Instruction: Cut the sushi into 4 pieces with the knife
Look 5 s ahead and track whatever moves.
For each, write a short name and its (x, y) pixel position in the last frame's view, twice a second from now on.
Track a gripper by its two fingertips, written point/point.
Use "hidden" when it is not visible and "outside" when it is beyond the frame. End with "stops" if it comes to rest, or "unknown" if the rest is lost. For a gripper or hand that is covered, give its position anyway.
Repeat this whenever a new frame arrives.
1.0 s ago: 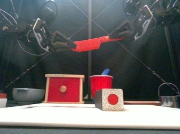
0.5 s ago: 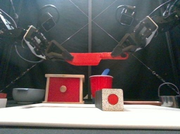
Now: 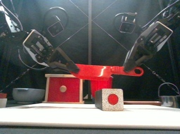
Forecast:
red plastic knife: (103, 72) (107, 82) (109, 85) (110, 98) (108, 93) (109, 72) (112, 77) (112, 81) (112, 86) (112, 97) (110, 98)
toy sushi piece: (104, 99) (104, 99) (104, 99) hidden hidden (100, 101) (100, 101) (100, 101) (100, 101) hidden hidden
left gripper: (79, 71)/(78, 69) (83, 82)/(81, 80) (84, 86)/(82, 84) (84, 100)/(82, 97) (85, 95)/(84, 92) (84, 72)/(82, 70) (86, 78)/(84, 76) (86, 82)/(84, 79) (85, 87)/(83, 85) (83, 100)/(82, 97) (85, 100)/(84, 97)
right gripper: (125, 71)/(124, 69) (131, 81)/(129, 78) (132, 84)/(130, 82) (133, 96)/(130, 93) (129, 92)/(127, 90) (132, 72)/(130, 70) (136, 74)/(133, 72) (137, 79)/(134, 77) (137, 84)/(134, 82) (137, 95)/(134, 92) (132, 97)/(129, 94)

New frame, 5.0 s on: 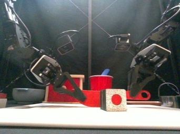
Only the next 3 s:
red plastic knife: (110, 98) (111, 74) (113, 81) (115, 87) (116, 92) (116, 96) (116, 98)
left gripper: (85, 100)/(84, 97) (85, 73)/(83, 71) (85, 82)/(83, 80) (84, 91)/(83, 88) (85, 97)/(83, 94) (86, 101)/(84, 98) (87, 103)/(85, 100)
right gripper: (132, 97)/(129, 94) (134, 75)/(131, 72) (138, 80)/(134, 77) (142, 85)/(137, 82) (144, 90)/(138, 87) (145, 95)/(139, 92) (145, 98)/(139, 95)

